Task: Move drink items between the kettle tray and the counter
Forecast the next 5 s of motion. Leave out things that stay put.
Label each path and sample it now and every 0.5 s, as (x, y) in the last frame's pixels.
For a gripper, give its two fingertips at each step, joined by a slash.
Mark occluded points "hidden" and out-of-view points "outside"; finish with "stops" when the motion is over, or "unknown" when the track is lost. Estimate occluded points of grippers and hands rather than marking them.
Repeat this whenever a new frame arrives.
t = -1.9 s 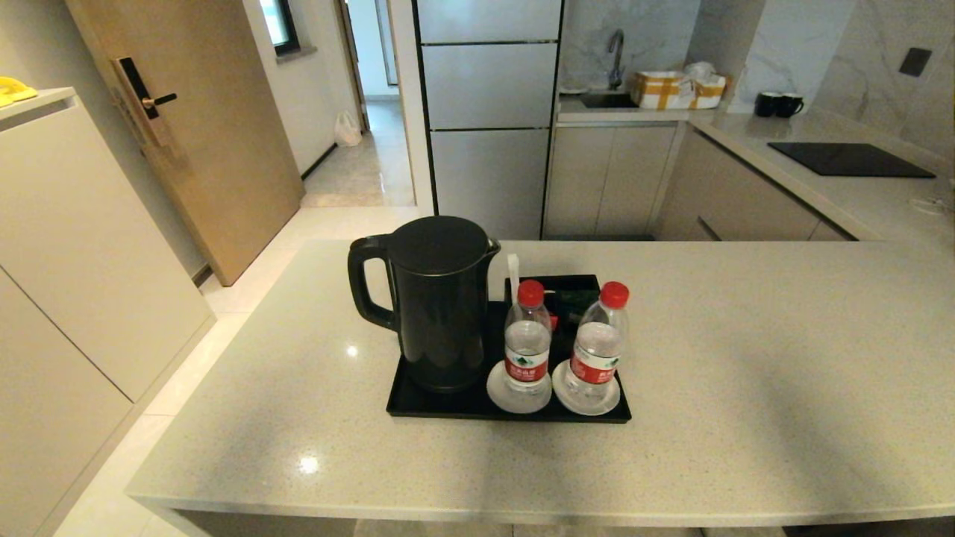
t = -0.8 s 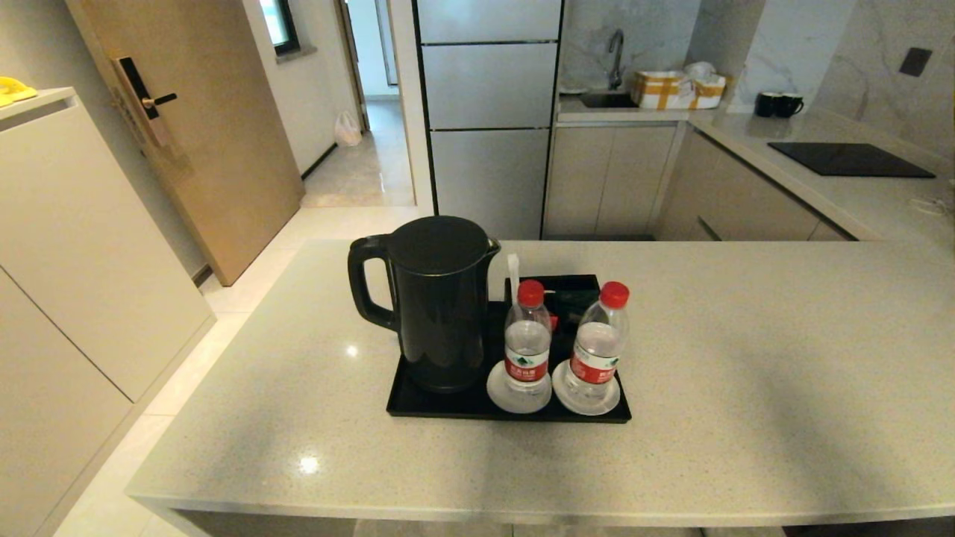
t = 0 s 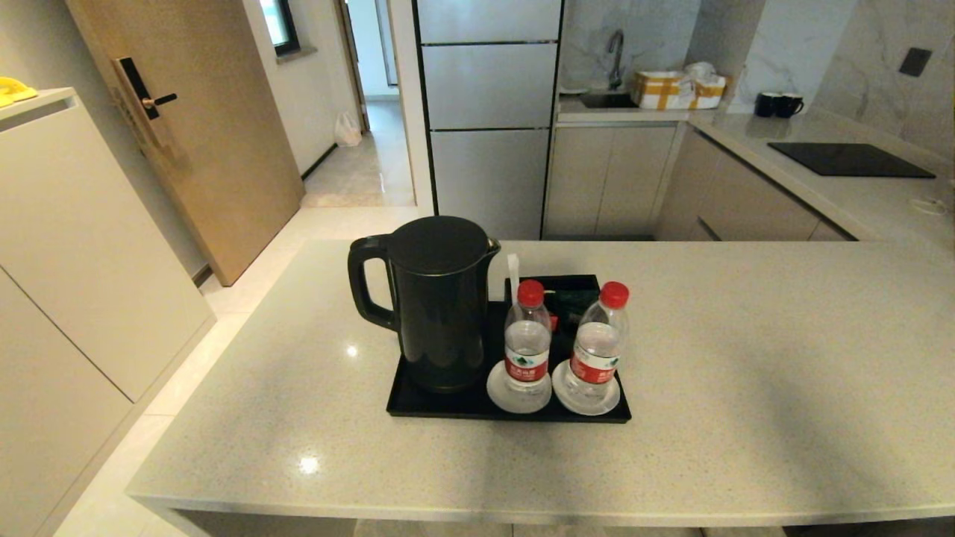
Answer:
robot's left gripper: outside outside (214, 345)/(216, 345) (278, 344)/(294, 354) (339, 330)/(369, 361) (400, 310)/(437, 347) (487, 318)/(535, 357) (508, 335)/(556, 376) (504, 339)/(552, 378) (500, 340)/(547, 380) (491, 328)/(541, 363)

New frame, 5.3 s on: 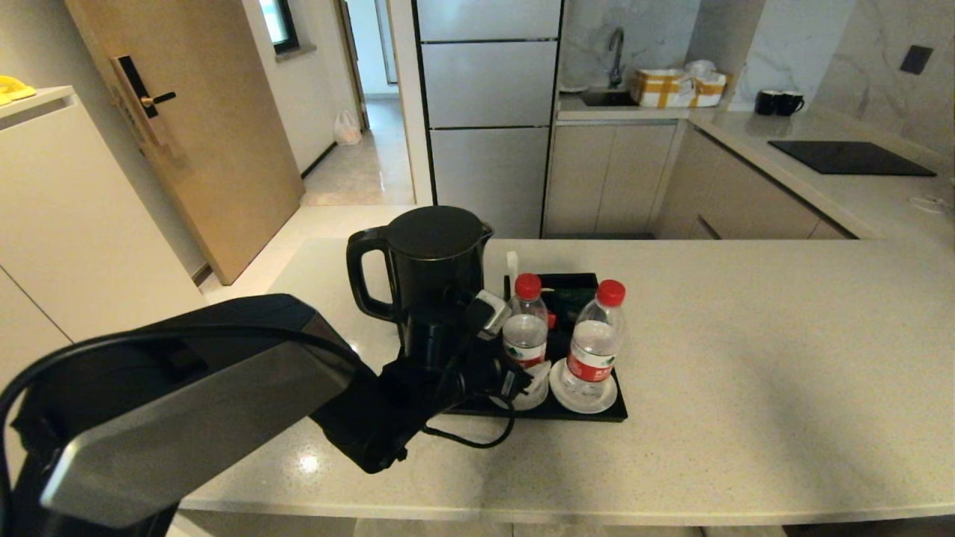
clear water bottle with red cap: (524, 336) (524, 336) (525, 336) (522, 334) (518, 331) (516, 320) (509, 302) (459, 285) (343, 322) (271, 311) (255, 332)
robot's left gripper: (491, 322)/(543, 353) (497, 320)/(550, 350) (499, 321)/(552, 352) (512, 329)/(538, 344) (513, 330)/(538, 345) (506, 316)/(534, 332) (508, 301)/(541, 319) (466, 271)/(506, 291) (343, 324)/(387, 338) (263, 320)/(305, 320) (254, 349)/(291, 348)

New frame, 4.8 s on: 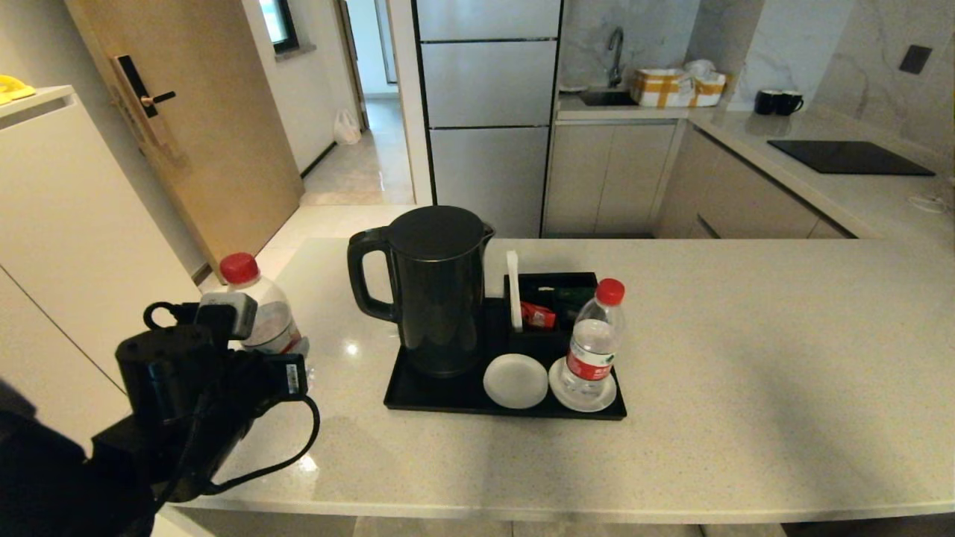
clear water bottle with red cap: (264, 321) (242, 348) (237, 354) (237, 354) (237, 355) (236, 355) (234, 356) (231, 360) stops
robot's left gripper: (259, 335)/(297, 333) (235, 367)/(272, 364) (230, 376)/(266, 373) (237, 376)/(273, 373) (236, 372)/(272, 370) (237, 373)/(272, 370) (222, 376)/(275, 372) (212, 373)/(279, 368) (206, 368)/(281, 363) (180, 376)/(266, 371) (89, 361)/(204, 358)

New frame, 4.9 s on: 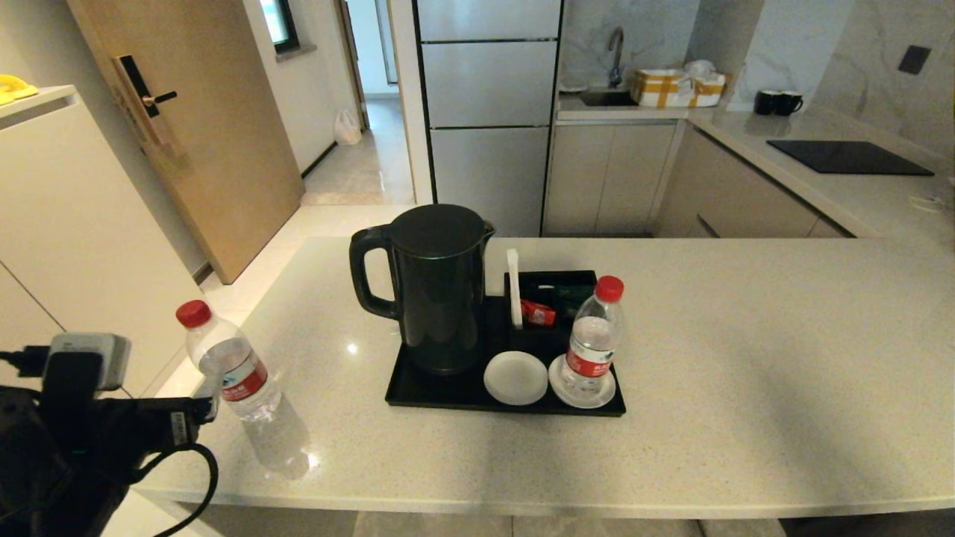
robot's left gripper: (102, 365)/(213, 361) (50, 290)/(116, 288) (13, 223)/(19, 223) outside outside (7, 322)/(10, 322) (149, 323)/(196, 324) (242, 313)/(318, 316) (308, 308)/(385, 313) (307, 309)/(385, 314) (303, 298)/(380, 302)

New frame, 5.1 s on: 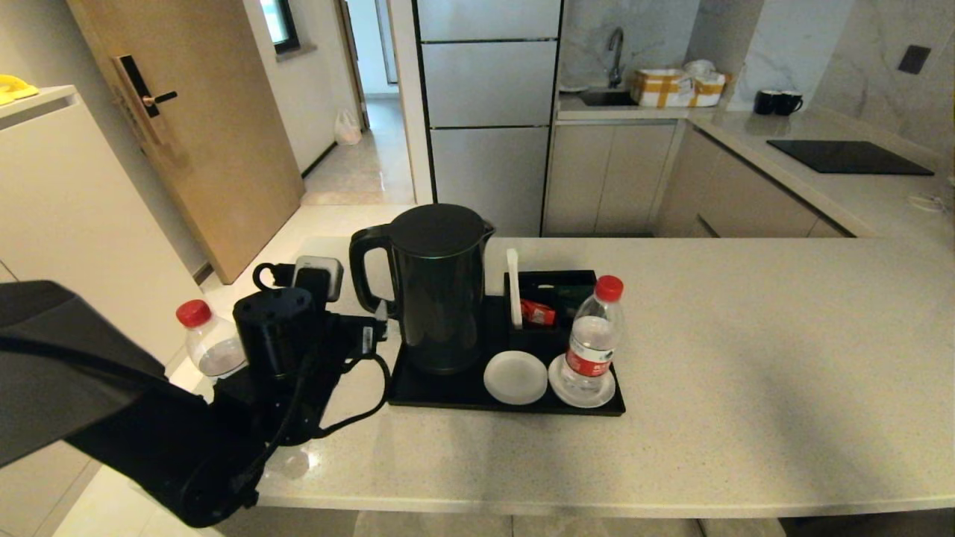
robot's left gripper: (304, 294)/(380, 299) (312, 284)/(384, 288) (316, 276)/(385, 280) (316, 268)/(384, 272) (311, 266)/(379, 270) (309, 262)/(377, 266) (308, 263)/(377, 267) (325, 263)/(359, 265) (333, 260)/(350, 261) (335, 250)/(351, 251) (337, 243)/(353, 244)

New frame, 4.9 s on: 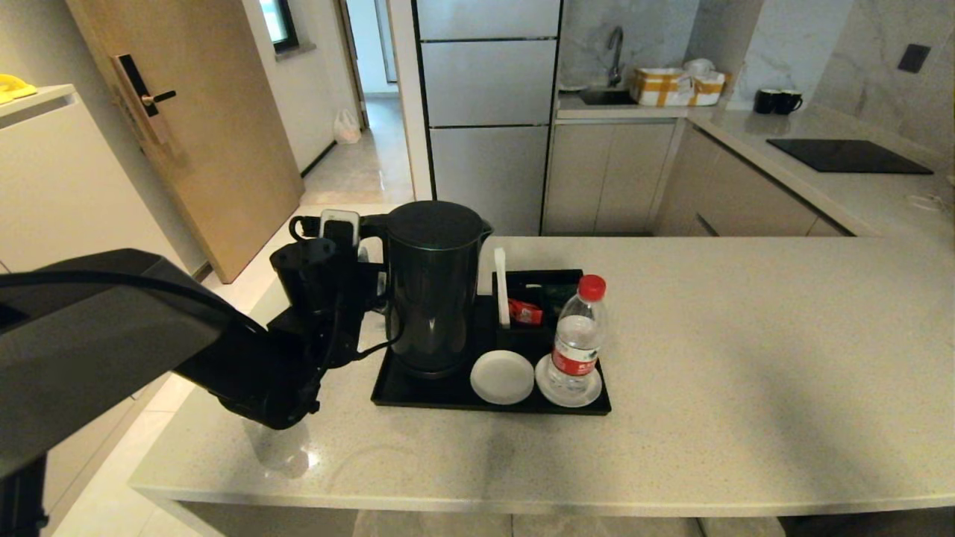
clear water bottle with red cap: hidden hidden hidden (233, 364) (233, 364) (233, 364) (233, 364) (231, 364) (220, 368) (208, 374) (204, 377)
black electric kettle: (427, 280) (424, 273) (421, 267) (417, 259) (407, 248) (397, 236) (376, 230) (347, 235) (345, 245) (352, 249) (364, 240)
robot's left gripper: (338, 244)/(354, 244) (334, 236)/(350, 236) (334, 227)/(350, 227) (337, 216)/(353, 215) (322, 205)/(339, 204) (306, 193)/(323, 191) (277, 188)/(294, 186) (252, 204)/(269, 201) (257, 215)/(273, 213) (267, 217)/(283, 215) (280, 208)/(296, 206)

